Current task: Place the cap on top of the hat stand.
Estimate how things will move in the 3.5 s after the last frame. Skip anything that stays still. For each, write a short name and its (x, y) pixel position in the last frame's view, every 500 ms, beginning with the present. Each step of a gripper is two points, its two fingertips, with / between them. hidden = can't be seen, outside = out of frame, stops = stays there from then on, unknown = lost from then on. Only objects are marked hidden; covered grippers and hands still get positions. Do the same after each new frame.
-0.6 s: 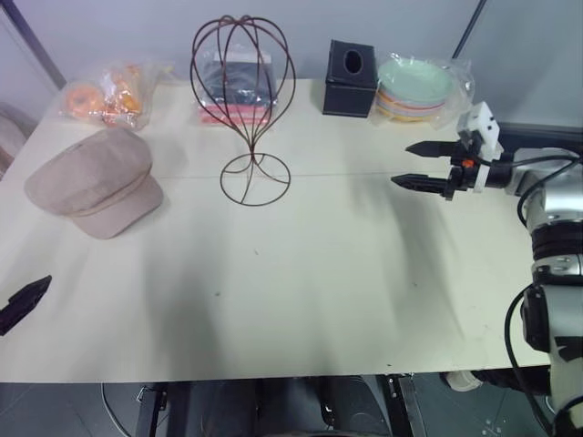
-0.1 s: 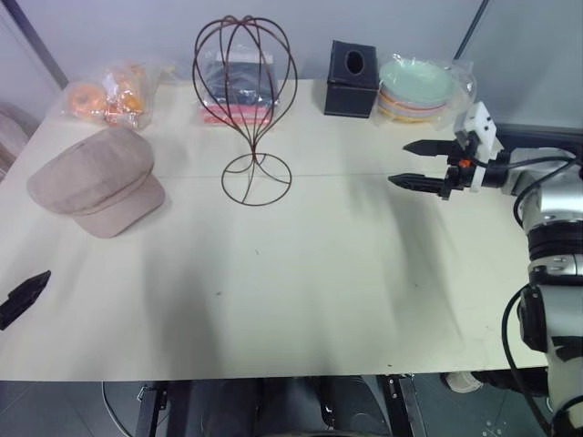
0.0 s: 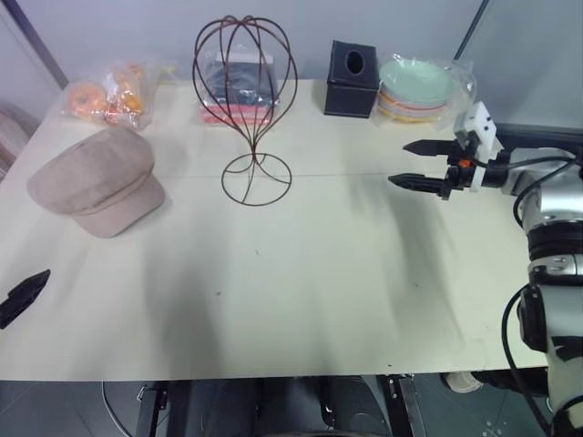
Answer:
beige cap: (97, 179) (97, 179) (97, 179) (97, 179) (161, 95) (226, 11) (263, 81) (247, 84)
left gripper: (0, 249)/(50, 269) (41, 233)/(75, 251) (82, 218)/(100, 232) (117, 208)/(119, 212) (153, 116)/(154, 127) (189, 23)/(188, 41) (242, 132)/(245, 146) (211, 118)/(239, 164)
right gripper: (403, 147)/(388, 178) (388, 141)/(383, 180) (373, 135)/(378, 182) (362, 132)/(371, 185) (394, 125)/(392, 171) (426, 117)/(413, 157) (423, 117)/(407, 156) (417, 129)/(399, 169)

